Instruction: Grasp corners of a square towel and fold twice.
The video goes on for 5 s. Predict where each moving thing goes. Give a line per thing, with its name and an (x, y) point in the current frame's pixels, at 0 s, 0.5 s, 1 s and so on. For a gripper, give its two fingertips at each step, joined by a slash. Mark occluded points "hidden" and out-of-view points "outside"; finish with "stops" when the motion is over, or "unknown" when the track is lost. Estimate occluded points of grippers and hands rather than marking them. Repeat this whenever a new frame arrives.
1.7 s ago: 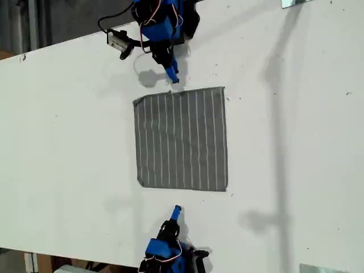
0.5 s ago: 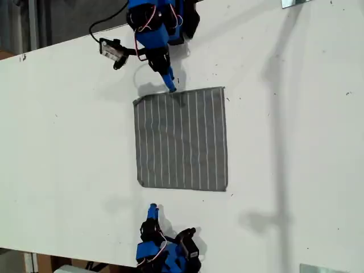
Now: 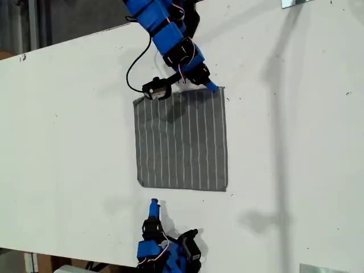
gray striped towel: (181, 140) (180, 142) (179, 143) (178, 144) (178, 143) (179, 143) (179, 143) (180, 143) (178, 143) (177, 143) (164, 141)
robot's left gripper: (157, 202)/(157, 199) (158, 202)/(157, 199) (165, 200)/(164, 197) (192, 191)/(192, 188) (212, 189)/(214, 183) (223, 184)/(226, 179) (229, 179)/(232, 174) (230, 176)/(230, 176) (226, 176)/(226, 176) (212, 173)/(212, 173) (177, 174)/(177, 174)
robot's right gripper: (205, 80)/(198, 69) (213, 97)/(206, 86) (205, 107)/(205, 106) (198, 110)/(198, 110) (199, 110)/(199, 110) (199, 110)/(199, 110) (199, 110)/(199, 110) (199, 110)/(199, 110) (206, 111)/(206, 110) (200, 108)/(200, 108) (160, 106)/(160, 106)

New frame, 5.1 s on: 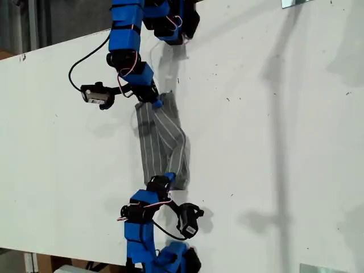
gray striped towel: (163, 141) (153, 141) (148, 142) (151, 142) (152, 142) (153, 142) (153, 142) (153, 142) (153, 142) (151, 131) (148, 116)
robot's left gripper: (173, 172)/(173, 172) (150, 174)/(150, 174) (138, 181)/(138, 181) (147, 183)/(147, 183) (155, 186)/(155, 186) (158, 184)/(158, 184) (158, 182)/(159, 179) (154, 183)/(155, 180) (144, 196)/(144, 193) (152, 200)/(152, 197) (153, 201)/(153, 198)
robot's right gripper: (158, 107)/(158, 107) (141, 107)/(141, 107) (131, 111)/(131, 111) (142, 112)/(142, 112) (150, 106)/(150, 106) (154, 108)/(154, 108) (158, 108)/(154, 96) (145, 100)/(140, 80) (145, 98)/(140, 79) (149, 96)/(145, 78) (149, 82)/(149, 82)

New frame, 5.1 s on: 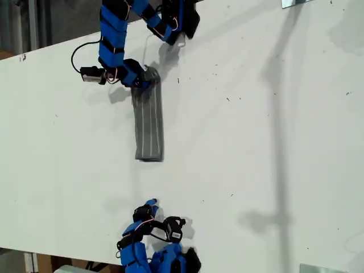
gray striped towel: (148, 114) (147, 112) (147, 109) (146, 121) (146, 125) stops
robot's left gripper: (153, 201)/(153, 198) (154, 203)/(154, 200) (155, 203)/(154, 200) (155, 203)/(154, 200) (155, 203)/(154, 200) (155, 203)/(154, 200) (155, 205)/(155, 202) (166, 208)/(165, 206) (171, 209)/(171, 207) stops
robot's right gripper: (149, 80)/(149, 79) (144, 70)/(145, 69) (136, 89)/(136, 89) (133, 122)/(133, 122) (138, 132)/(137, 128) (135, 134)/(133, 123) (139, 113)/(138, 101) (173, 90)/(174, 79) (174, 74)/(177, 63) (171, 76)/(174, 67) (169, 76)/(172, 67)

